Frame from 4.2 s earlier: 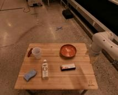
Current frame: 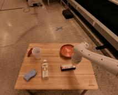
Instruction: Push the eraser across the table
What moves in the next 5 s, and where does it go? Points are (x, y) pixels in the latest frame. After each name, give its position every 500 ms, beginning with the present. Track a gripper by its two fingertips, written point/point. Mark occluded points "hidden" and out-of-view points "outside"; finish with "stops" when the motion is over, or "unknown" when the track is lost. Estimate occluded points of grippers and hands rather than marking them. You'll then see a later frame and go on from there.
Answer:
black and white eraser: (68, 67) (68, 67) (68, 67) (68, 67) (68, 67) (67, 67) (67, 67) (67, 67) (67, 67) (65, 68) (62, 68)
robot's right gripper: (71, 65)/(71, 64) (74, 63)/(73, 63) (76, 65)/(75, 64) (76, 66)/(76, 65) (76, 67)/(76, 66) (75, 67)/(74, 66) (73, 67)/(73, 66) (73, 66)/(73, 65) (74, 66)/(73, 65) (73, 66)/(72, 66) (69, 67)/(69, 66)

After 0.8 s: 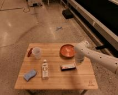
black and white eraser: (68, 67) (68, 67) (68, 67) (67, 67) (67, 67) (67, 67) (67, 67) (66, 67) (63, 68) (61, 68) (59, 69)
robot's right gripper: (75, 65)/(75, 64) (76, 65)/(76, 65) (76, 67)/(76, 66) (75, 67)/(74, 66) (74, 67)/(73, 66) (73, 66)/(73, 66) (73, 66)/(73, 65) (73, 66)/(73, 65) (71, 67)/(71, 66) (68, 68)/(67, 67) (66, 68)/(65, 67)

